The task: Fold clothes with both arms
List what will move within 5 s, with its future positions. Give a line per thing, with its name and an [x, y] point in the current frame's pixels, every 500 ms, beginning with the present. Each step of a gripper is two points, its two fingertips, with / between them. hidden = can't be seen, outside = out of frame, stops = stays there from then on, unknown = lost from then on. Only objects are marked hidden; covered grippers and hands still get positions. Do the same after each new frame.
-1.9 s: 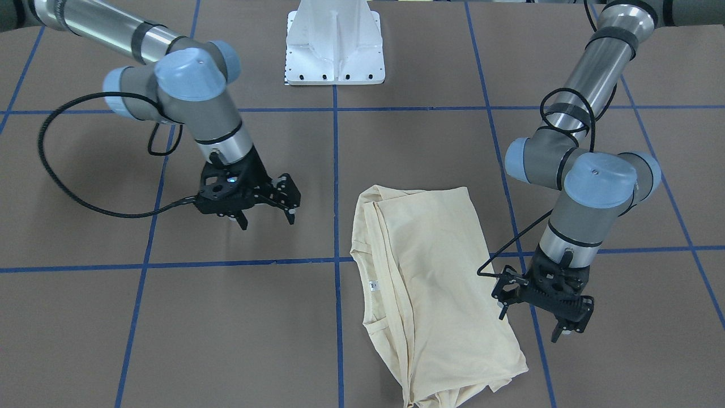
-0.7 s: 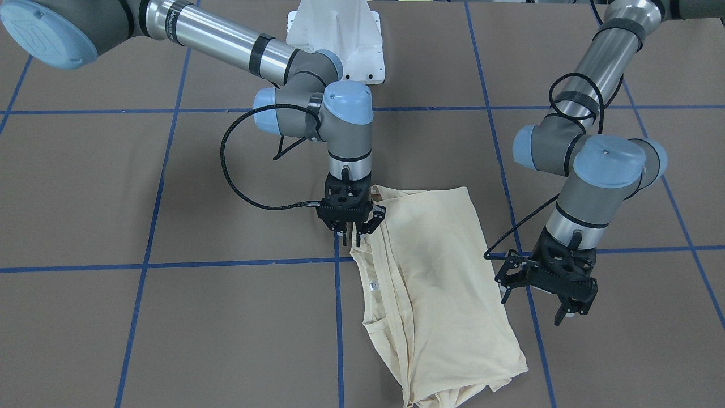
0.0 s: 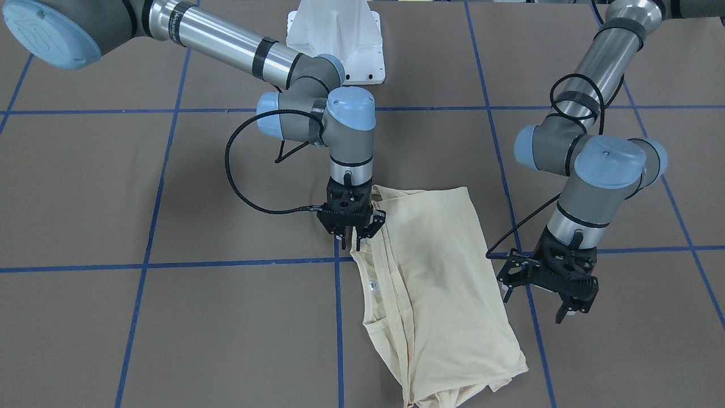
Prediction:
cream shirt: [434, 292] [434, 292] [435, 292] [421, 285] [382, 262] [376, 258] [370, 255] [367, 253] stops
robot's right gripper: [358, 249]/[345, 248] [361, 252]/[349, 250] [357, 251]/[352, 250] [352, 242]/[351, 242] [298, 204]/[297, 204] [298, 190]/[297, 190] [314, 197]/[288, 198] [349, 225]/[308, 224] [336, 227]/[296, 228] [301, 244]/[259, 247] [262, 233]/[218, 237]

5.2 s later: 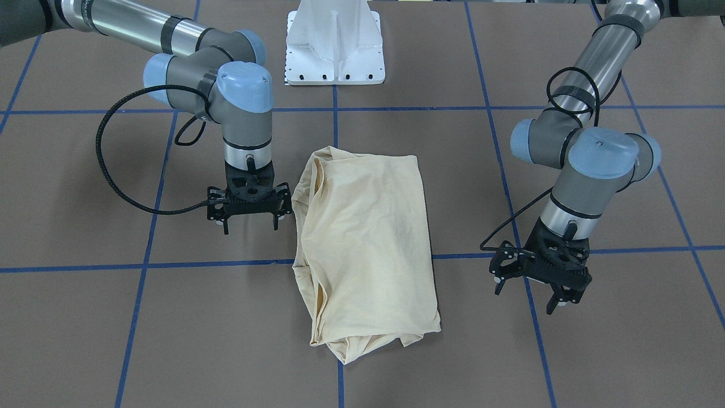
robot's left gripper: [546, 311]/[499, 292] [546, 310]/[499, 292] [546, 310]/[499, 292] [544, 309]/[497, 291] [542, 308]/[496, 290] [543, 307]/[497, 289] [543, 307]/[497, 288] [543, 307]/[497, 288] [543, 307]/[497, 288] [536, 303]/[490, 285] [499, 259]/[457, 242]
robot's right gripper: [275, 227]/[230, 231] [325, 191]/[285, 192] [331, 176]/[293, 174] [318, 184]/[280, 181] [277, 185]/[237, 184] [294, 193]/[251, 192] [335, 258]/[291, 255] [321, 286]/[278, 282] [293, 299]/[249, 295] [277, 288]/[229, 286] [271, 228]/[225, 230]

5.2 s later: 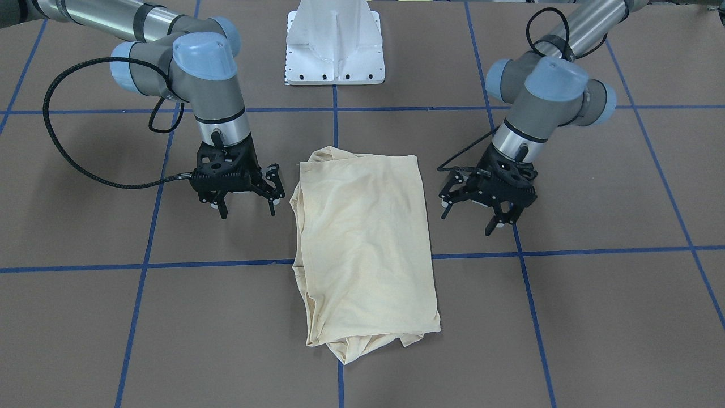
robot's left gripper: [485, 234]/[444, 218] [444, 187]/[406, 179] [434, 178]/[400, 174] [426, 178]/[411, 177] [418, 169]/[404, 169] [416, 165]/[402, 165] [418, 164]/[404, 164] [419, 164]/[405, 164] [417, 163]/[406, 164] [410, 163]/[410, 163] [408, 160]/[407, 160]
robot's right gripper: [273, 213]/[228, 216] [276, 183]/[235, 186] [278, 180]/[236, 183] [278, 180]/[237, 183] [279, 179]/[237, 182] [279, 179]/[238, 182] [280, 178]/[238, 181] [280, 178]/[238, 181] [280, 178]/[238, 181] [283, 177]/[242, 179] [297, 179]/[262, 176]

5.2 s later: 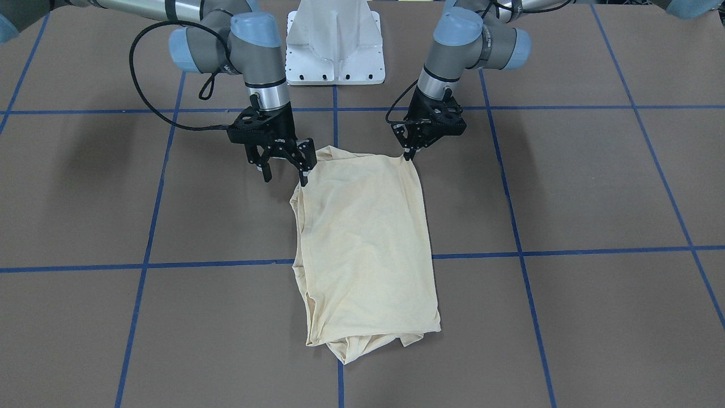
robot's right gripper: [303, 185]/[270, 182] [312, 197]/[282, 194] [312, 194]/[289, 192] [309, 193]/[295, 192] [304, 193]/[298, 193] [306, 193]/[293, 193] [305, 195]/[293, 194] [302, 194]/[297, 194] [304, 193]/[297, 193] [304, 193]/[298, 192] [302, 190]/[302, 190]

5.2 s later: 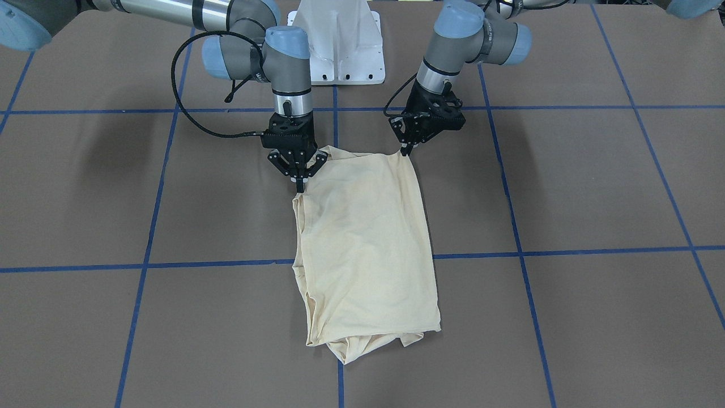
cream shirt: [365, 249] [352, 215] [349, 204] [347, 194] [346, 189] [349, 200] [352, 211] [353, 216] stops
robot's left gripper: [403, 151]/[402, 151] [393, 118]/[393, 118] [390, 70]/[389, 70] [392, 101]/[391, 101] [406, 151]/[405, 151] [417, 213]/[416, 213] [428, 239]/[427, 239] [466, 240]/[434, 235] [497, 231]/[452, 220] stops
robot's right gripper: [303, 184]/[303, 184] [294, 147]/[293, 147] [282, 107]/[282, 107] [293, 138]/[292, 138] [291, 171]/[291, 171] [291, 203]/[291, 203] [289, 220]/[288, 220] [316, 214]/[285, 212] [370, 202]/[328, 198] [381, 198]/[342, 193] [378, 197]/[340, 190]

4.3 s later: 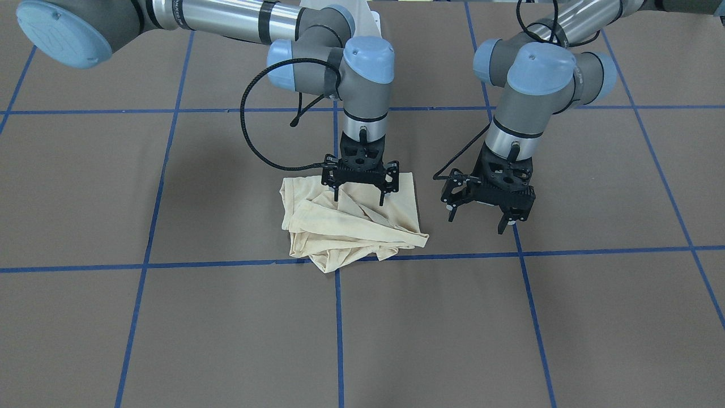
robot's left gripper: [498, 231]/[453, 220] [499, 231]/[453, 220] [499, 231]/[454, 220] [499, 231]/[454, 220] [499, 229]/[454, 218] [502, 225]/[457, 214] [502, 224]/[457, 213] [503, 224]/[457, 213] [502, 223]/[457, 211] [501, 219]/[455, 207] [528, 188]/[480, 177]
robot's right gripper: [381, 201]/[341, 196] [380, 194]/[342, 188] [369, 205]/[341, 201] [341, 247]/[327, 245] [342, 285]/[322, 284] [359, 246]/[323, 241] [352, 226]/[323, 220] [341, 239]/[315, 232] [322, 287]/[302, 284] [325, 286]/[295, 284] [223, 230]/[170, 234]

